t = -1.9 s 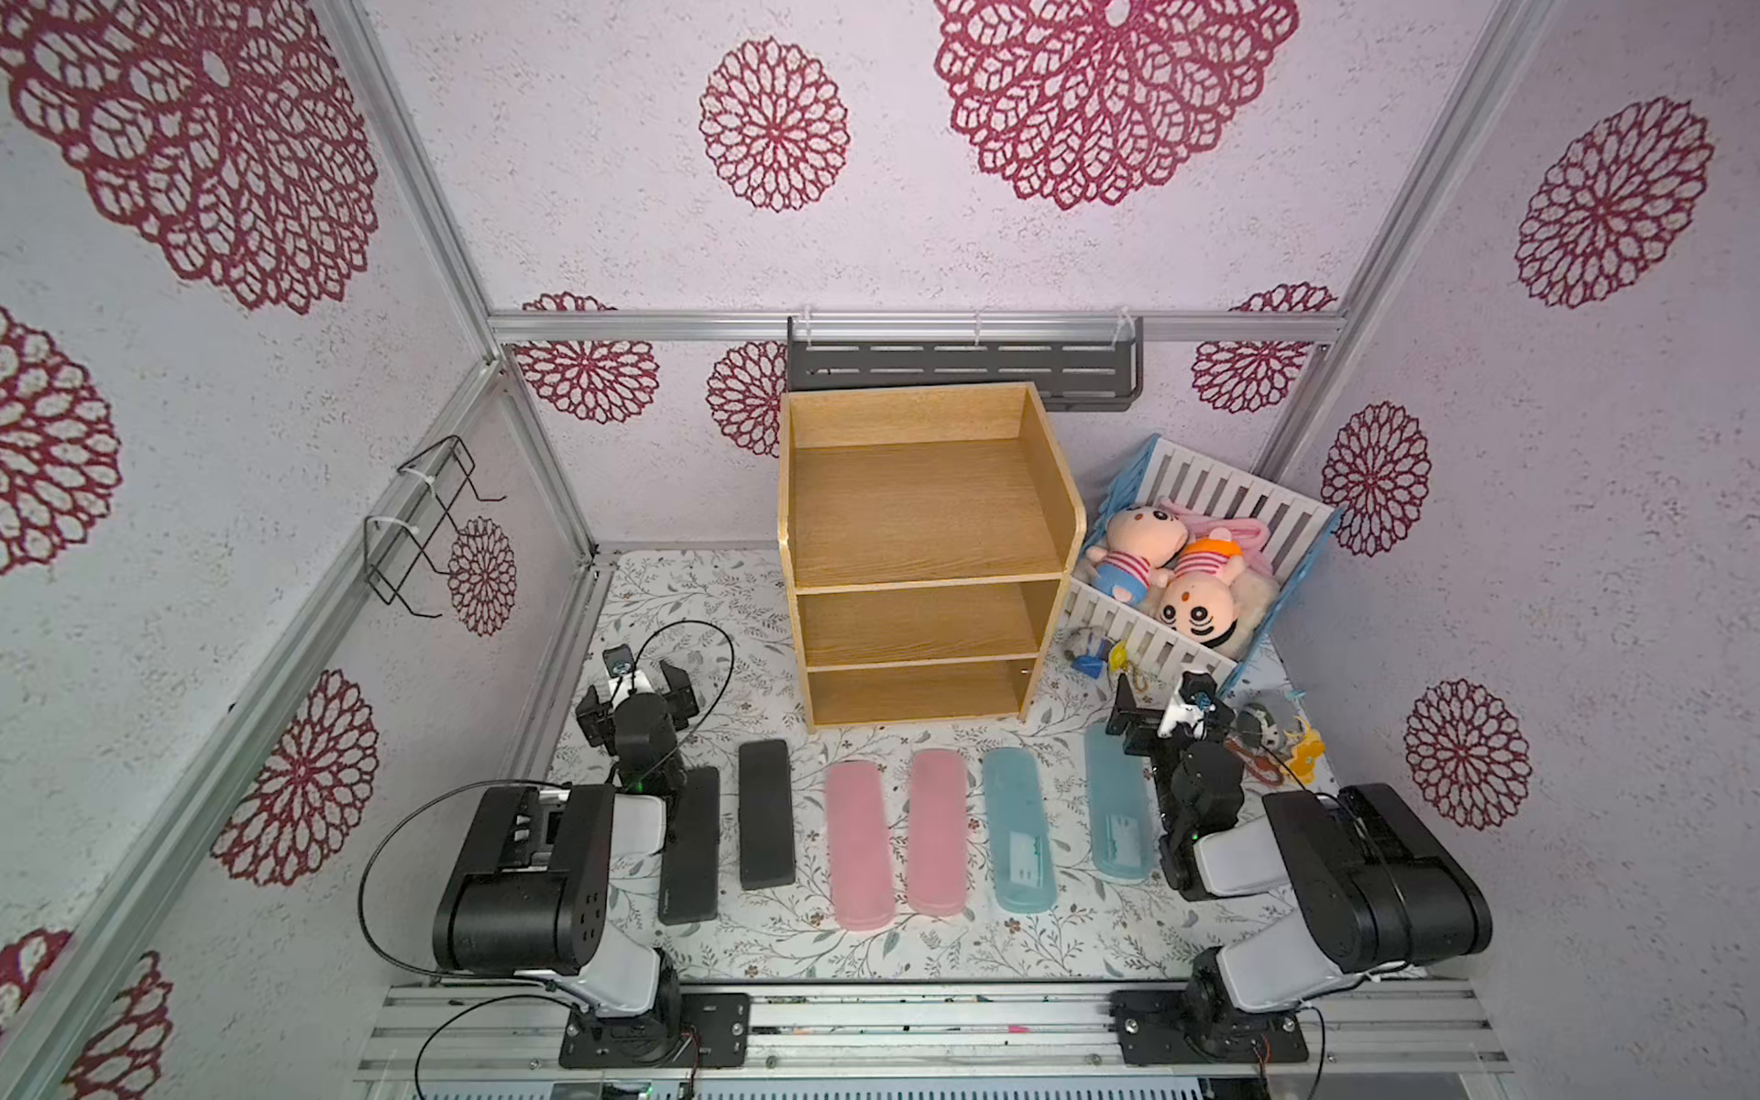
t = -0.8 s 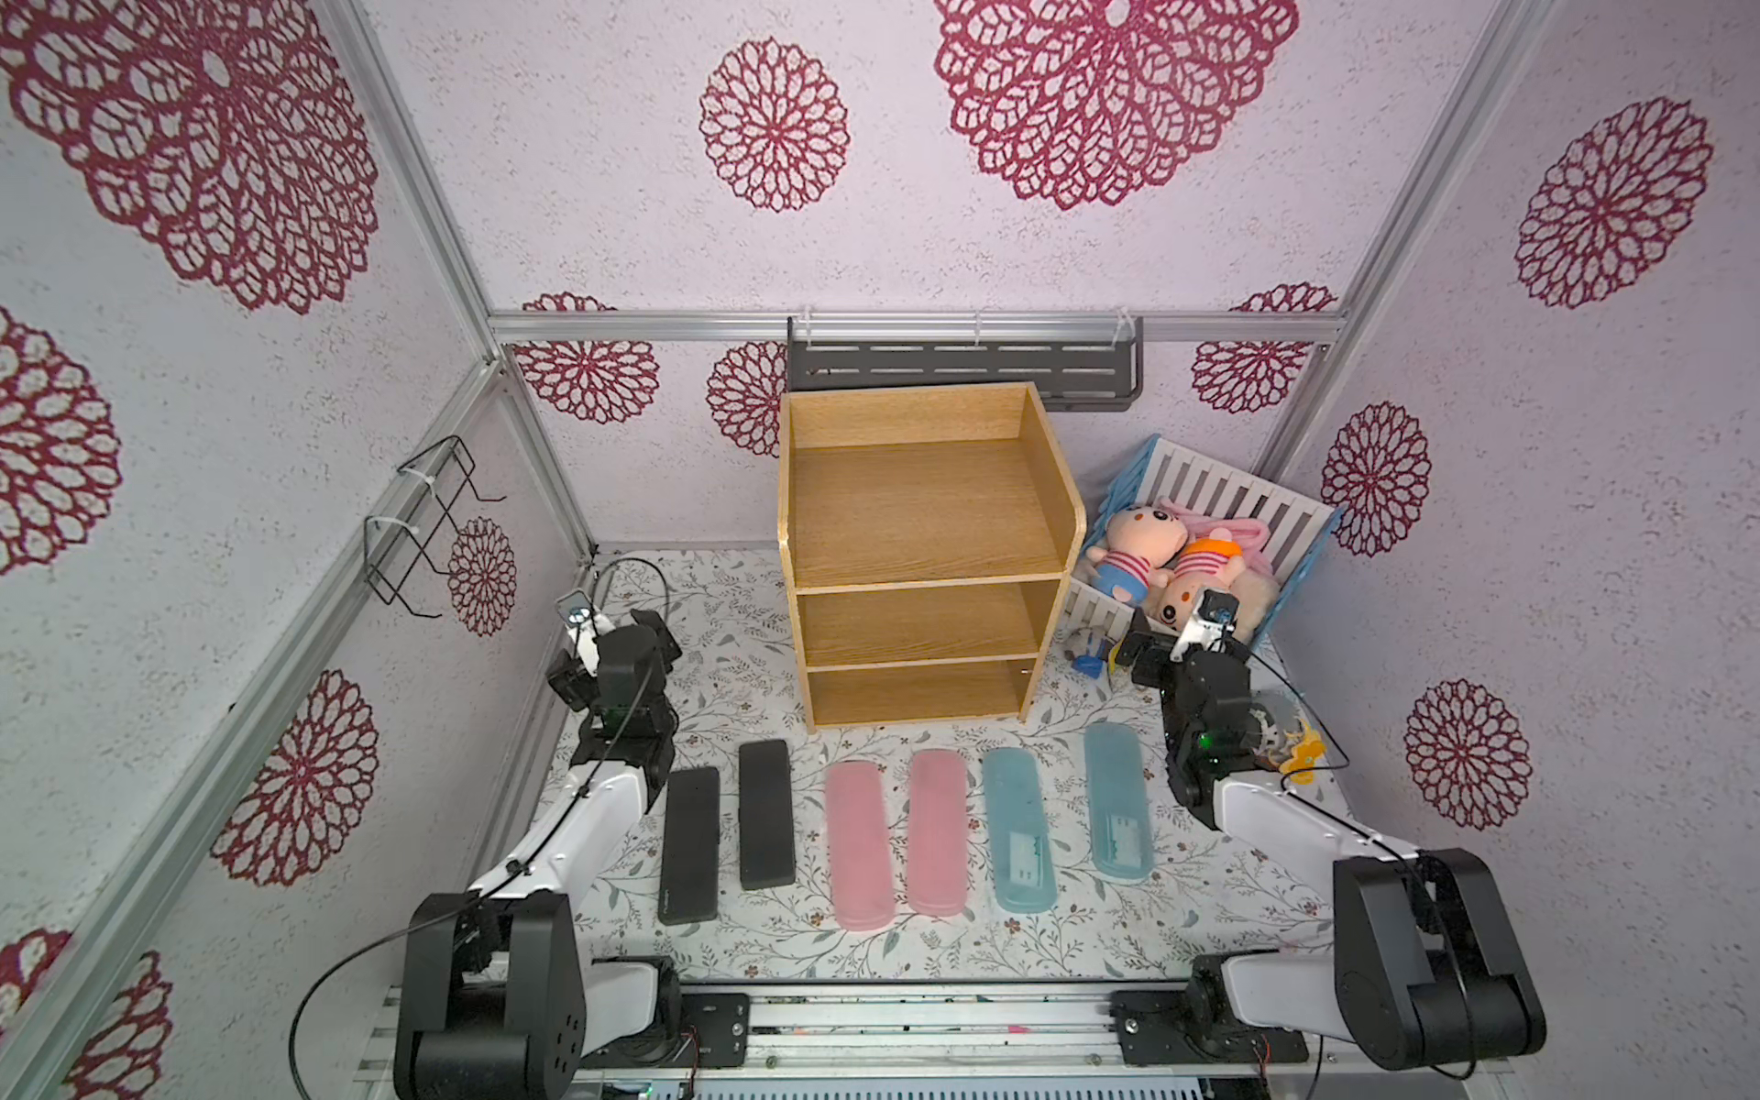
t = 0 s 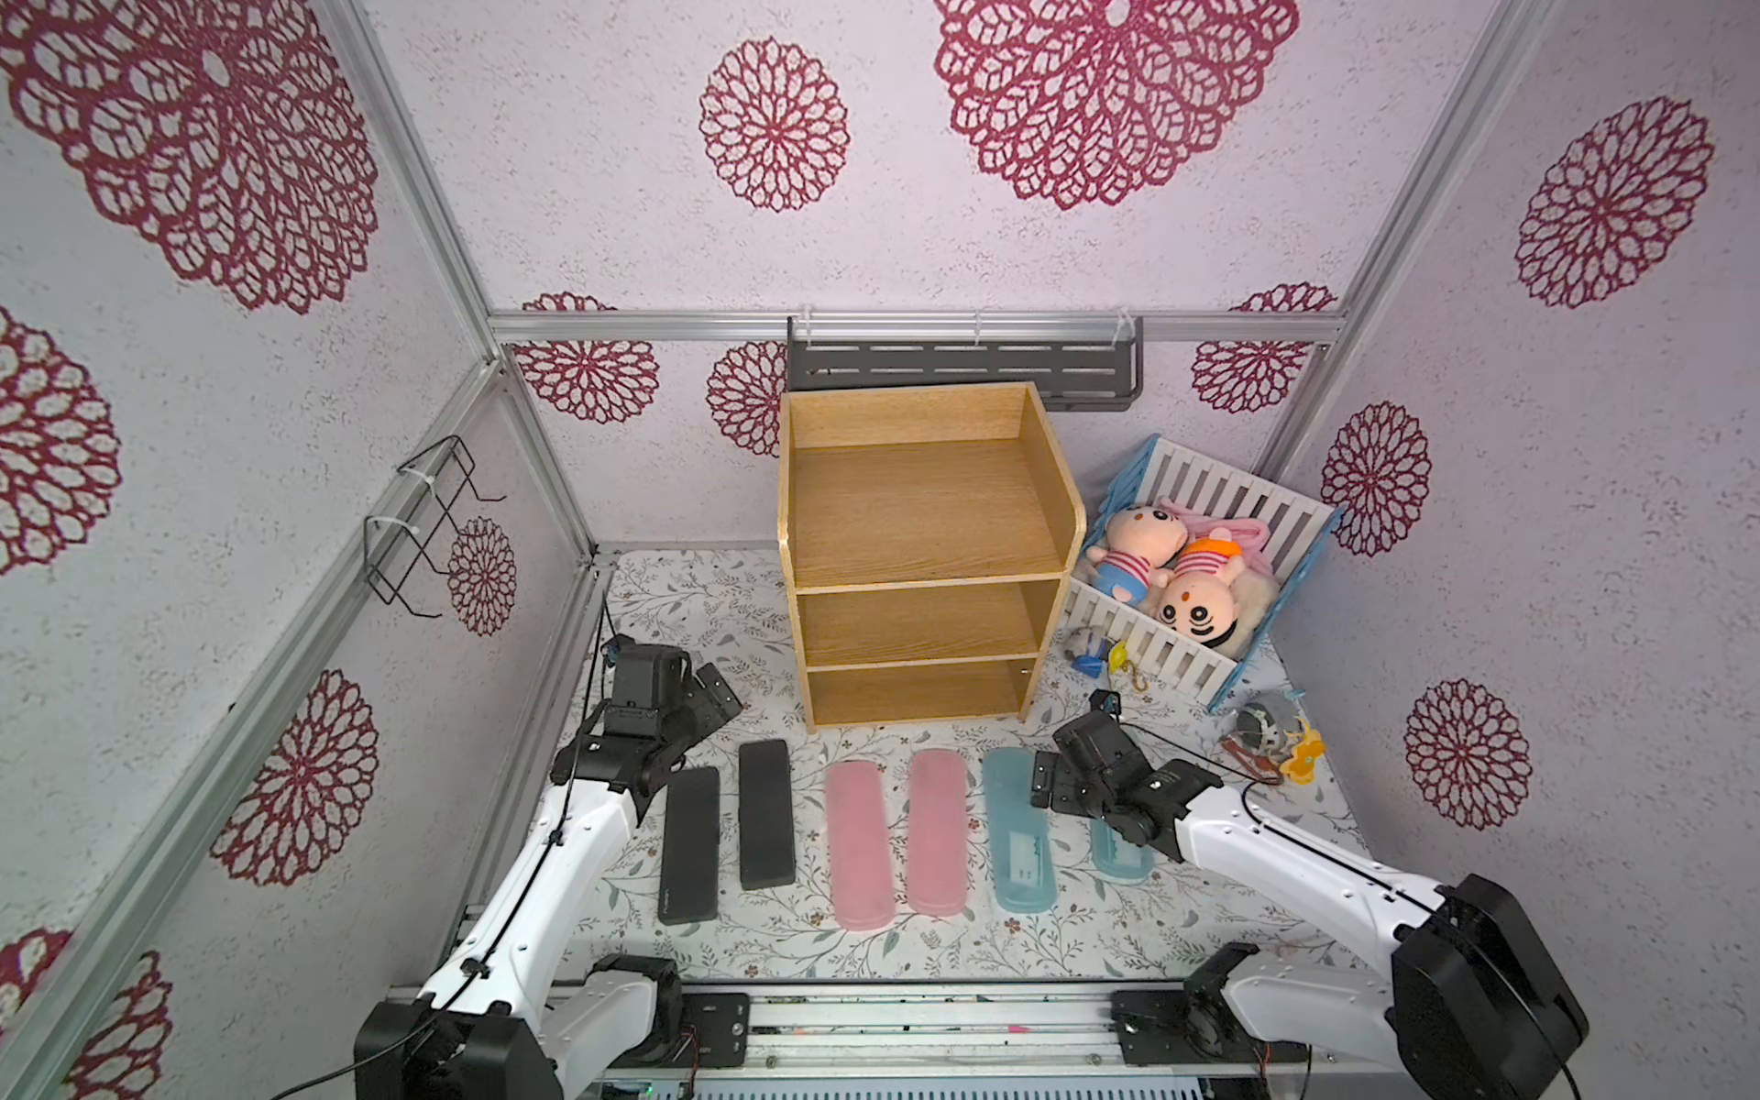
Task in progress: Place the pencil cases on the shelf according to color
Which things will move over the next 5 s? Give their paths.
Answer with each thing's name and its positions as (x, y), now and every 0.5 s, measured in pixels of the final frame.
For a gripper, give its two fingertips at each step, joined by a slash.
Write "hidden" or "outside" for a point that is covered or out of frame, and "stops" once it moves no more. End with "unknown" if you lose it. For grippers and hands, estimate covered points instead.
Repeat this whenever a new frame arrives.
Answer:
light blue pencil case: (1117, 800) (1117, 800) (1117, 800) (1107, 798) (1096, 795) (1088, 797) (1027, 771) (985, 631) (971, 481) (963, 488) (962, 498)
robot's left gripper: (665, 727)/(724, 686) (689, 737)/(747, 697) (697, 738)/(755, 699) (703, 739)/(761, 700) (707, 741)/(765, 703) (705, 739)/(764, 700) (702, 720)/(759, 678) (688, 670)/(749, 630) (694, 605)/(763, 573) (702, 600)/(771, 574) (707, 622)/(775, 603)
robot's right gripper: (1040, 775)/(1111, 786) (1072, 800)/(1145, 821) (1085, 815)/(1157, 840) (1063, 830)/(1133, 849) (1059, 821)/(1126, 839) (1059, 831)/(1117, 844) (1008, 824)/(1065, 826) (949, 744)/(1009, 728) (942, 534)/(1009, 533) (931, 514)/(1001, 514) (929, 511)/(1011, 508)

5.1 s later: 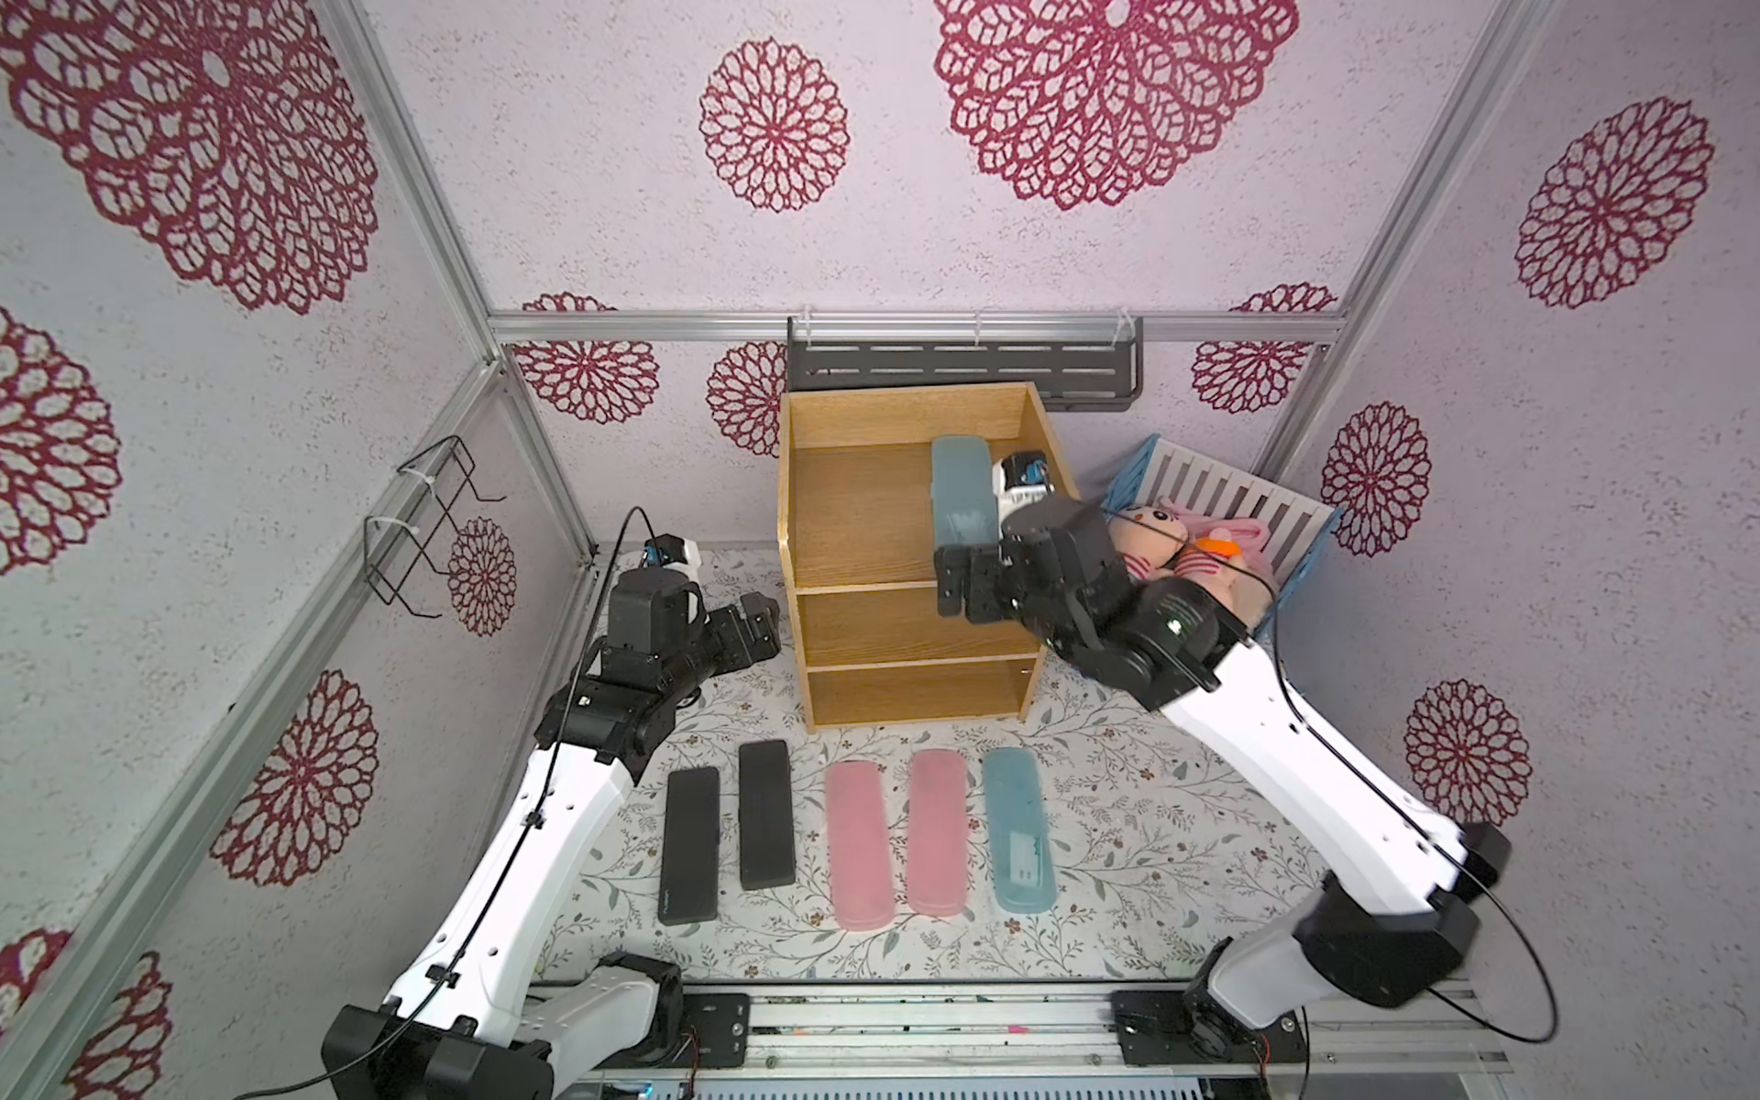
light blue pencil case: (1017, 828) (1017, 828) (1017, 828) (1015, 828) (1015, 828) (998, 793) (901, 648) (841, 483) (836, 514) stops
robot's left gripper: (708, 625)/(776, 606) (694, 627)/(765, 608) (689, 630)/(761, 612) (689, 631)/(761, 613) (689, 632)/(761, 614) (683, 632)/(755, 612) (653, 573)/(723, 545) (664, 590)/(731, 564) (669, 591)/(736, 564) (672, 593)/(738, 567) (692, 606)/(762, 584)
robot's right gripper: (939, 556)/(1024, 548) (992, 810)/(1063, 801) (986, 862)/(1057, 855) (998, 874)/(1069, 867) (995, 872)/(1056, 865) (992, 852)/(1050, 846) (877, 726)/(936, 710) (814, 541)/(880, 536) (812, 531)/(887, 526) (802, 525)/(881, 515) (850, 636)/(931, 611)

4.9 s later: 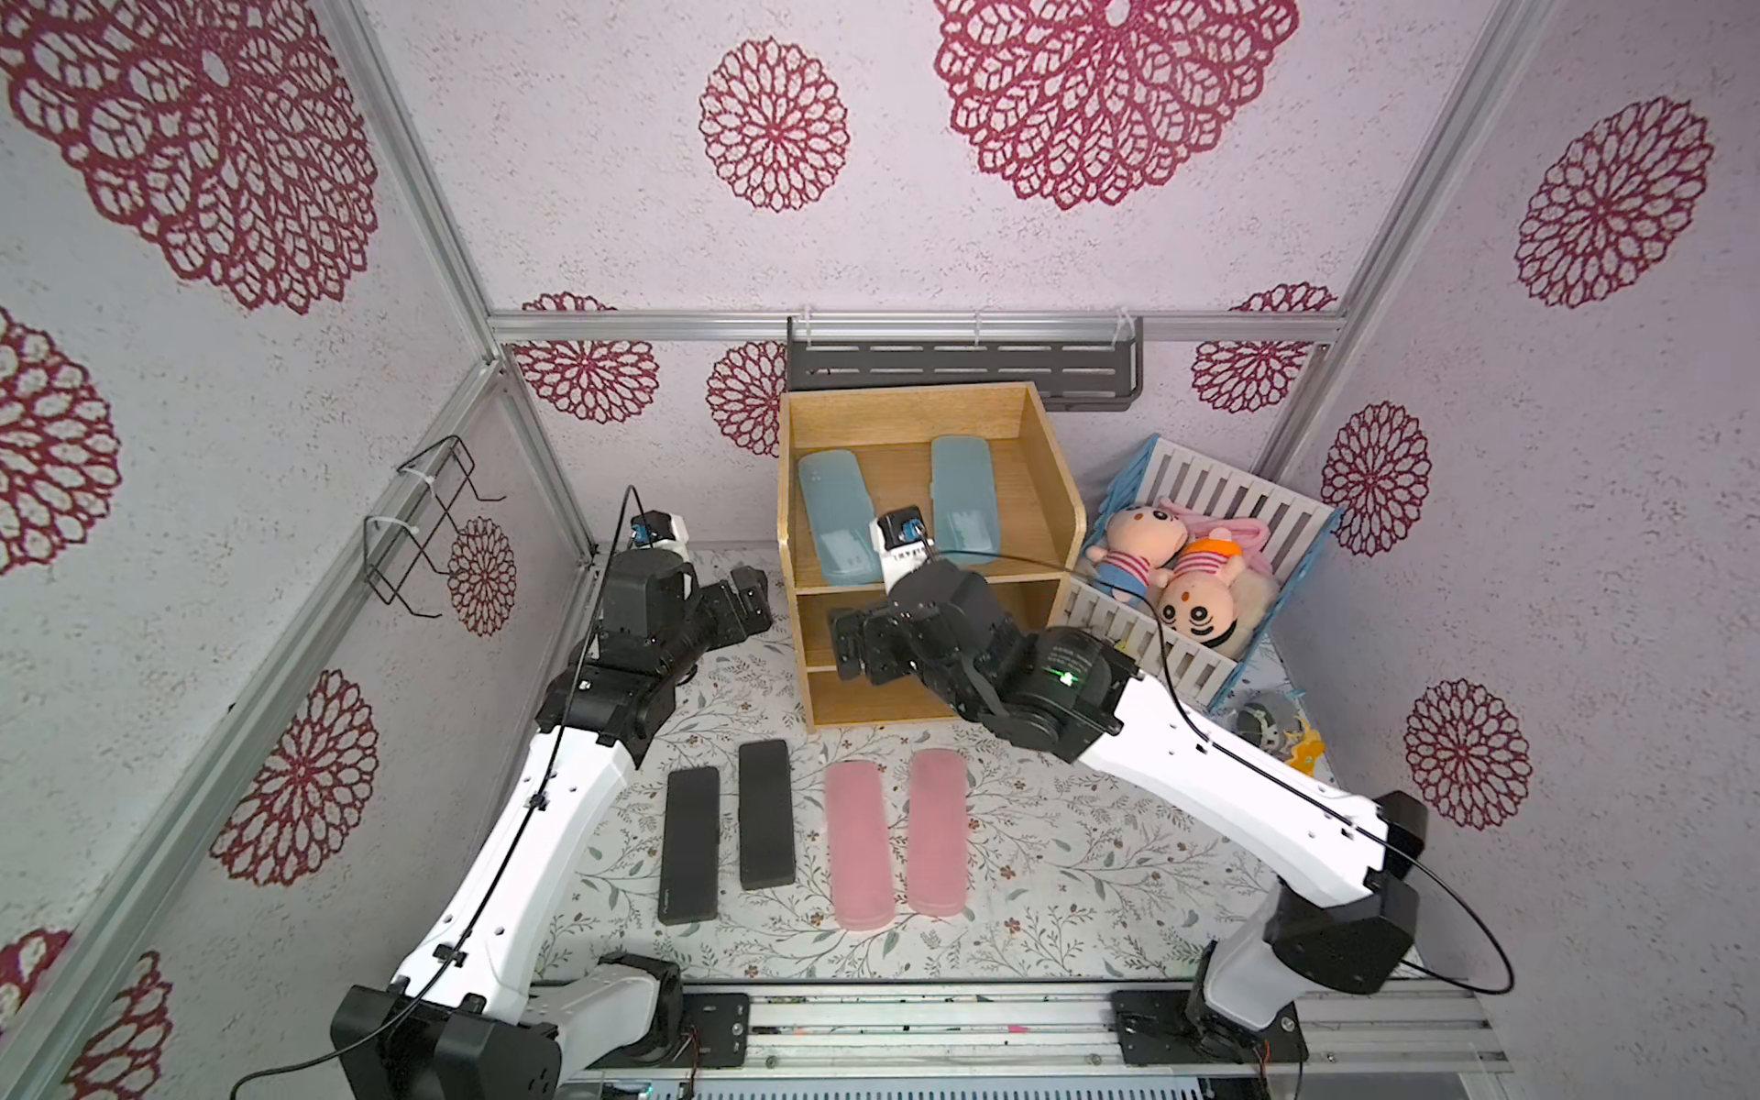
pink pencil case: (938, 830) (938, 830) (938, 830) (939, 830) (951, 828) (951, 827) (957, 807) (978, 738) (974, 655) (969, 620) (976, 625)
robot's left gripper: (691, 598)/(761, 577) (707, 686)/(772, 657) (721, 736)/(786, 705) (721, 749)/(785, 716) (722, 751)/(786, 718) (723, 755)/(788, 722) (719, 758)/(785, 724) (710, 753)/(775, 718) (722, 738)/(787, 703) stops
robot's right gripper: (832, 612)/(915, 587) (939, 747)/(1011, 734) (927, 814)/(995, 803) (902, 864)/(970, 848) (937, 871)/(1007, 857) (934, 888)/(1003, 874) (940, 878)/(996, 869) (967, 818)/(1023, 813) (941, 693)/(999, 693) (940, 661)/(1010, 661) (957, 656)/(1022, 656)

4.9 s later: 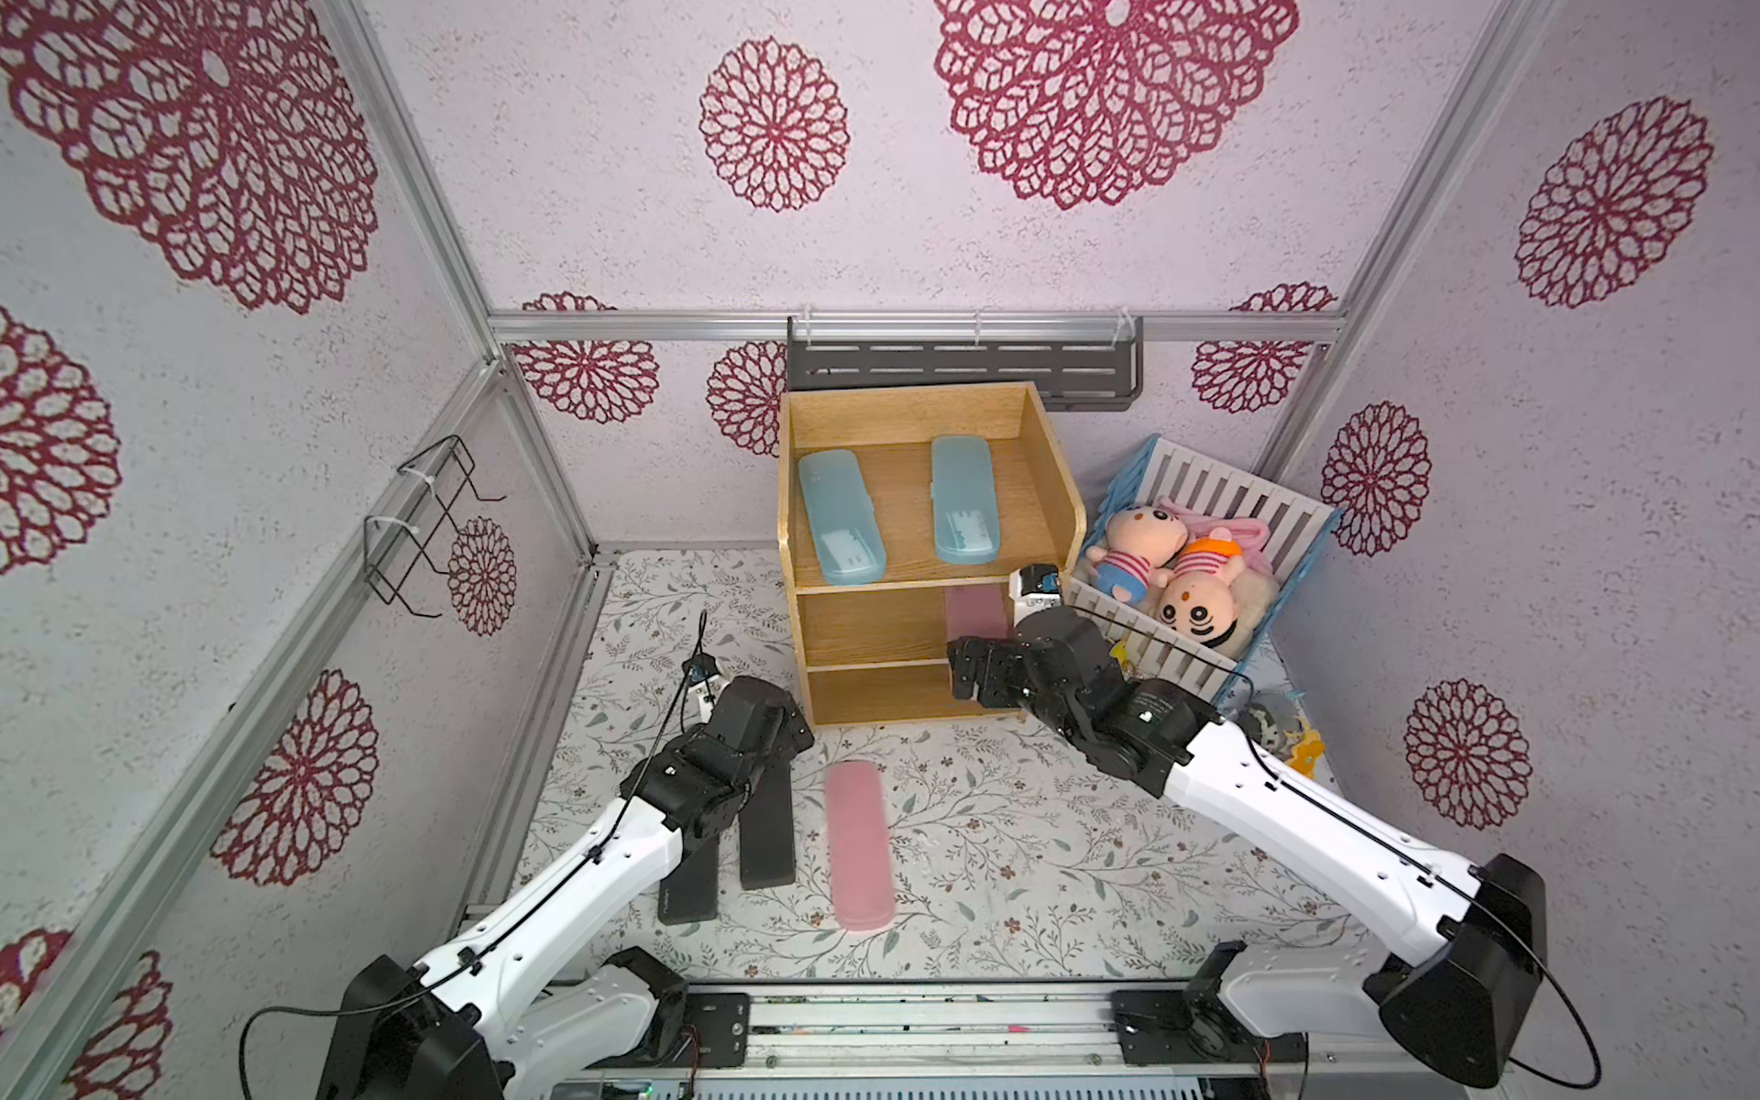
pink pencil case: (858, 844) (858, 844) (858, 844) (858, 844) (858, 844) (858, 844) (873, 841) (883, 839) (883, 839) (889, 838) (902, 792)
robot's left gripper: (729, 743)/(793, 710) (723, 741)/(789, 709) (718, 739)/(785, 708) (714, 740)/(781, 707) (695, 764)/(759, 726) (685, 788)/(746, 745) (689, 789)/(750, 746) (689, 788)/(750, 744) (692, 793)/(752, 748) (692, 791)/(751, 746) (708, 762)/(767, 718)
robot's right gripper: (950, 648)/(1020, 648) (974, 723)/(997, 719) (963, 688)/(991, 684) (959, 694)/(1015, 687) (897, 827)/(963, 813) (825, 854)/(891, 831) (839, 872)/(905, 846) (867, 876)/(933, 847) (868, 901)/(932, 867) (874, 898)/(925, 873) (897, 864)/(951, 840)

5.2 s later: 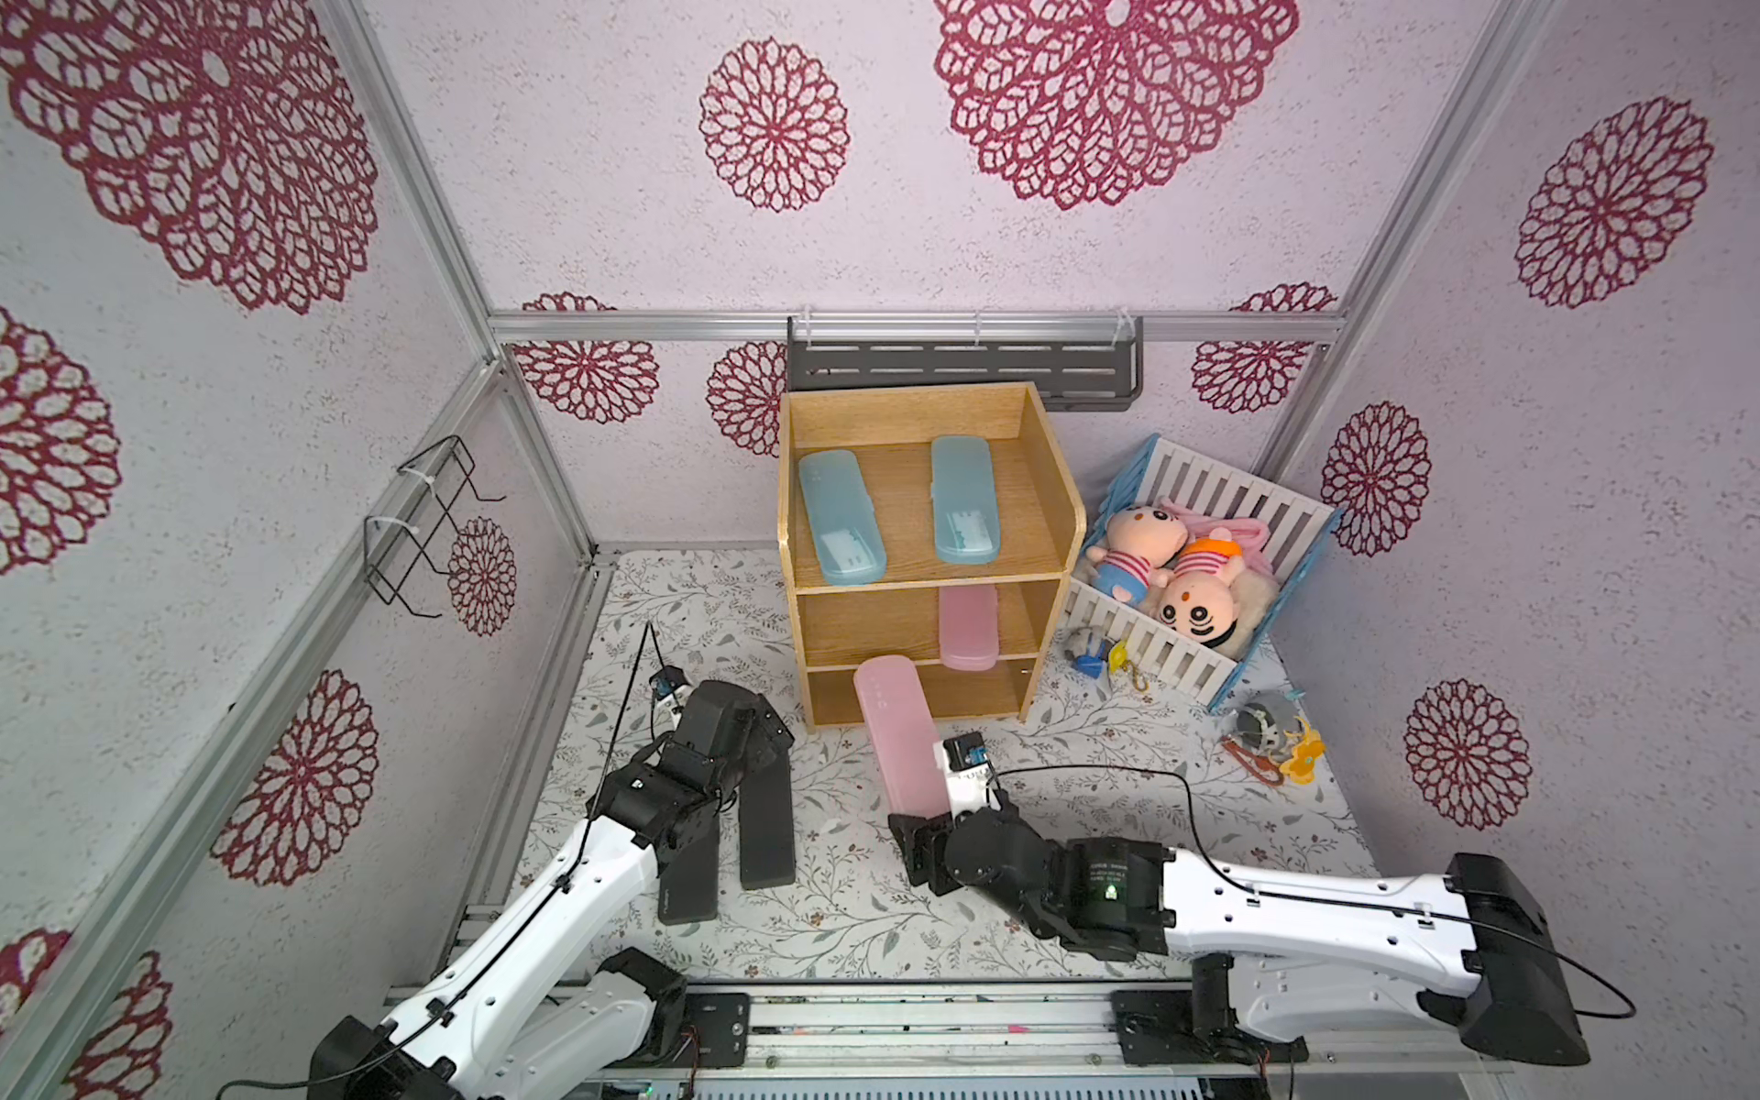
pink pencil case: (905, 748) (877, 652) (866, 624) (869, 628) (867, 626) (859, 608) stops
black pencil case: (765, 814) (765, 814) (765, 814) (765, 814) (765, 814) (765, 814) (766, 814) (774, 815) (836, 821) (960, 800) (960, 800)
robot's left gripper: (715, 757)/(775, 714) (708, 743)/(769, 702) (703, 744)/(768, 705) (697, 755)/(762, 717) (706, 769)/(768, 730) (719, 783)/(781, 747) (727, 793)/(790, 760) (744, 831)/(809, 804) (816, 845)/(868, 833) (933, 814)/(1001, 806) (822, 824)/(896, 809)
robot's right gripper: (893, 818)/(950, 798) (857, 697)/(914, 688) (836, 674)/(906, 665) (859, 680)/(930, 670) (894, 705)/(919, 700) (850, 673)/(875, 667) (868, 708)/(912, 696) (885, 775)/(942, 751) (943, 779)/(1006, 760) (1036, 768)/(1108, 766) (1008, 774)/(1083, 774)

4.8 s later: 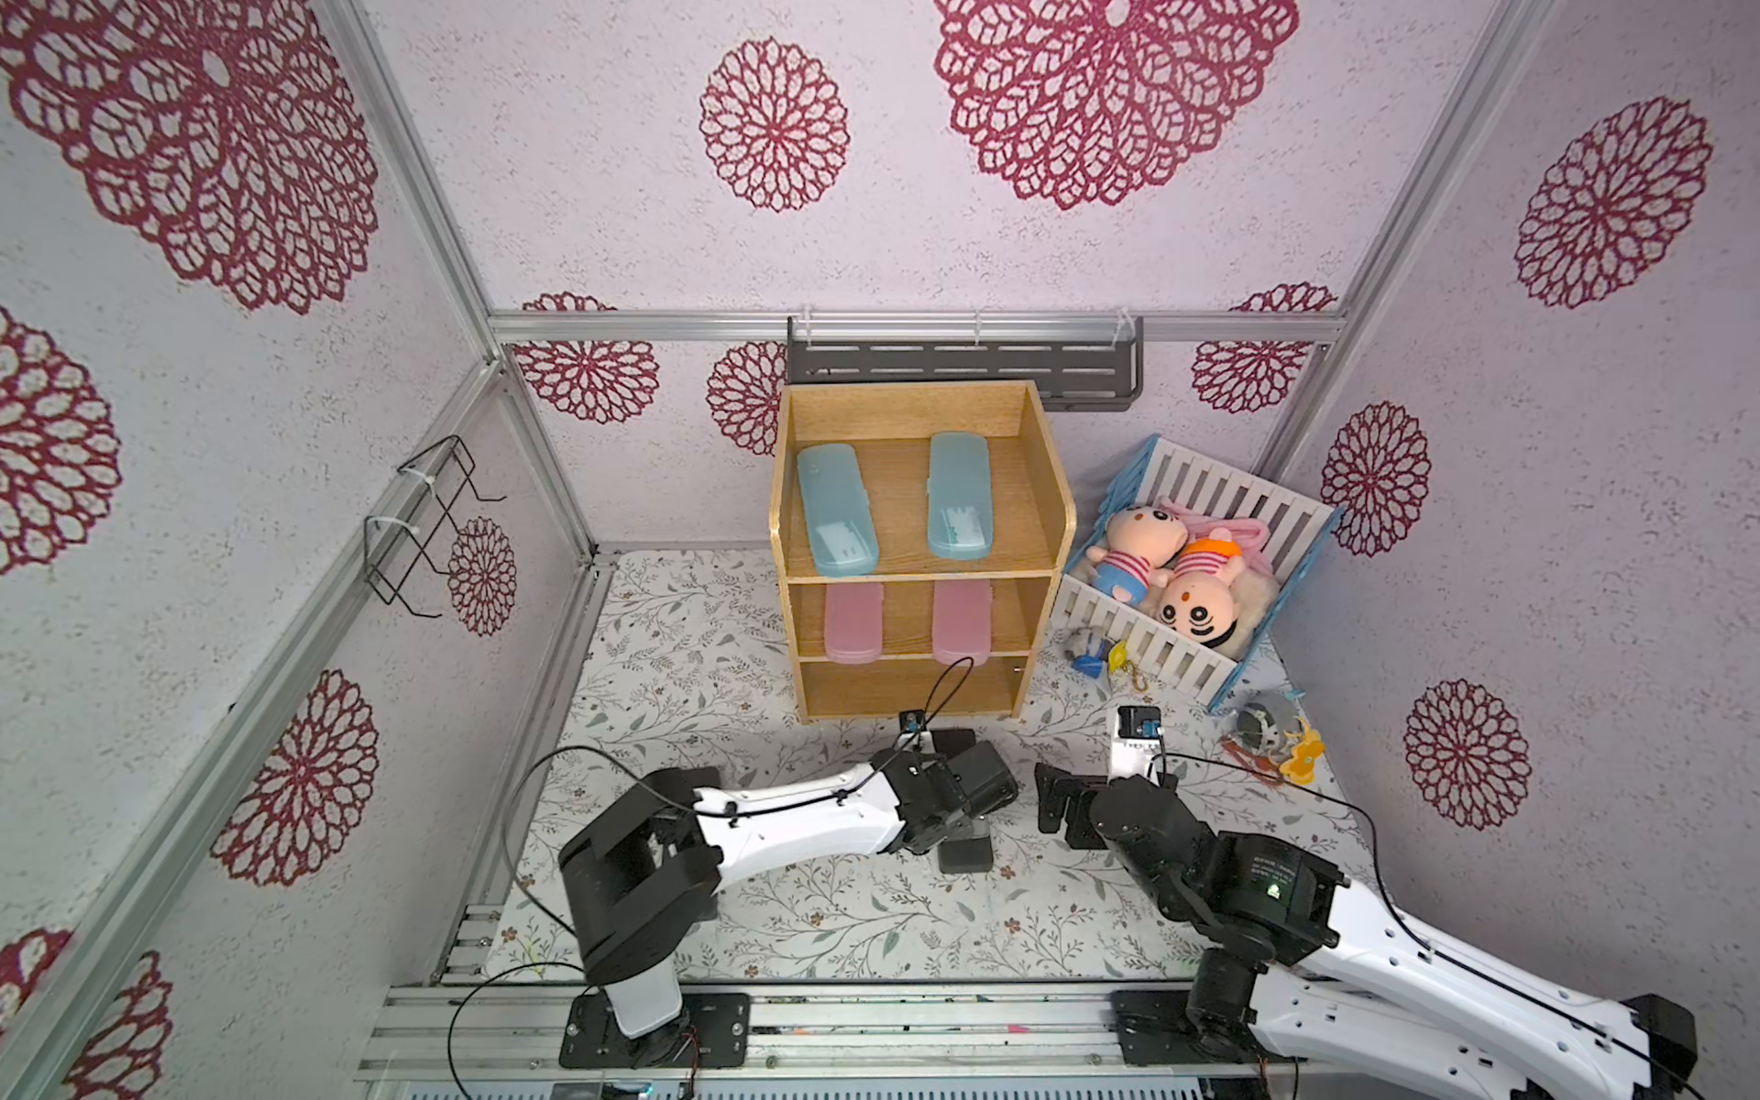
black pencil case: (960, 800) (960, 800) (960, 800) (960, 801) (964, 802) (965, 803) (971, 794) (972, 766) (962, 739) stops
black pencil case: (690, 844) (690, 844) (694, 841) (706, 834) (730, 825) stops
robot's left gripper: (892, 815)/(964, 806) (700, 875)/(775, 846) (650, 900)/(711, 845) (678, 876)/(743, 834) (734, 865)/(804, 837) (711, 837)/(781, 805) (695, 825)/(764, 787) (699, 821)/(767, 783) (717, 829)/(783, 793) (712, 838)/(778, 804) (715, 844)/(781, 811)
robot's right gripper: (1037, 770)/(1114, 771) (947, 813)/(1016, 807) (914, 822)/(982, 816) (924, 821)/(993, 817) (953, 836)/(1023, 830) (950, 867)/(1017, 853) (961, 858)/(1012, 850) (966, 828)/(1017, 821) (944, 767)/(997, 760) (943, 755)/(1009, 746) (968, 813)/(998, 806)

